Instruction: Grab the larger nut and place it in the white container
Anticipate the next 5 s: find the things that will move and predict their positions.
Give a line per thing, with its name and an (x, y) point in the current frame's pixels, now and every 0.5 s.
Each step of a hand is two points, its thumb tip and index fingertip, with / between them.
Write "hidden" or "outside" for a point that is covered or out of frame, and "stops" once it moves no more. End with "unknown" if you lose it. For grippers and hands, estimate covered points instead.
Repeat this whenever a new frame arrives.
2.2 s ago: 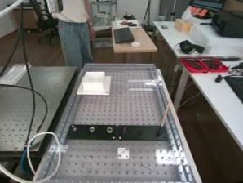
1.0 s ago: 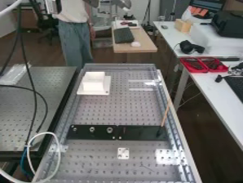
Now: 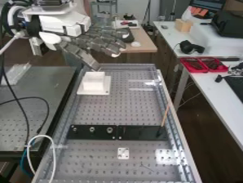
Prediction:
five-fingered robot hand: (103, 40)/(123, 33) (91, 74)/(110, 70) (79, 107)/(97, 106) (81, 122)/(92, 122) (86, 127)/(95, 127) (87, 129)/(96, 128) (87, 129)/(95, 130) (87, 129)/(95, 129) (87, 129)/(95, 128) stops
human hand in black glove on the left: outside outside (68, 17)/(72, 16) (70, 27)/(74, 26) (73, 30)/(77, 30) stops

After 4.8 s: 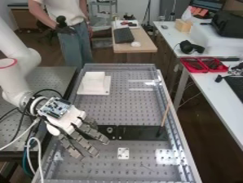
five-fingered robot hand: (88, 129)/(96, 129) (88, 129)/(96, 126) (87, 127)/(97, 123) (88, 128)/(96, 125) (88, 129)/(96, 127) (88, 130)/(97, 127) (88, 129)/(97, 125) (88, 124)/(98, 120) (87, 115)/(98, 109) (84, 116)/(95, 112) (84, 124)/(93, 125)
human hand in black glove on the left: (73, 32)/(77, 32) (72, 31)/(77, 30) (71, 31)/(76, 31) (71, 32)/(76, 32) (71, 33)/(76, 33) (72, 33)/(77, 33) (72, 33)/(77, 32) (73, 29)/(78, 28) (73, 26)/(78, 25) (71, 28)/(75, 27) (73, 29)/(76, 30)

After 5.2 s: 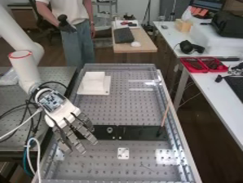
five-fingered robot hand: (84, 127)/(93, 130) (84, 127)/(93, 131) (85, 128)/(93, 132) (86, 129)/(94, 133) (87, 130)/(94, 133) (87, 130)/(94, 133) (88, 130)/(94, 132) (89, 127)/(95, 128) (92, 112)/(99, 111) (97, 93)/(106, 88) (98, 75)/(107, 69)
human hand in black glove on the left: (73, 29)/(77, 31) (74, 30)/(77, 31) (74, 30)/(77, 31) (74, 30)/(77, 32) (74, 31)/(77, 32) (74, 31)/(78, 32) (75, 32)/(78, 33) (75, 30)/(79, 32) (77, 23)/(80, 24) (78, 16)/(82, 15) (77, 15)/(81, 15)

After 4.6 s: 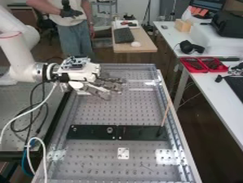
five-fingered robot hand: (100, 81)/(109, 76) (97, 73)/(106, 67) (96, 75)/(106, 69) (98, 75)/(112, 70) (102, 67)/(119, 61) (107, 56)/(127, 50) (112, 45)/(134, 39) (111, 44)/(133, 37) (110, 43)/(131, 35) (107, 40)/(130, 32) (106, 36)/(129, 28)
human hand in black glove on the left: (78, 14)/(83, 13) (77, 16)/(81, 15) (76, 18)/(80, 17) (76, 10)/(81, 9) outside outside outside outside outside outside outside
human hand, bare on the right: (91, 36)/(92, 40) (89, 36)/(91, 39) (89, 36)/(90, 39) (97, 30)/(101, 32) (105, 29)/(111, 30) (111, 32)/(118, 31) (116, 34)/(125, 32) (115, 34)/(124, 33) (114, 33)/(123, 31) outside outside

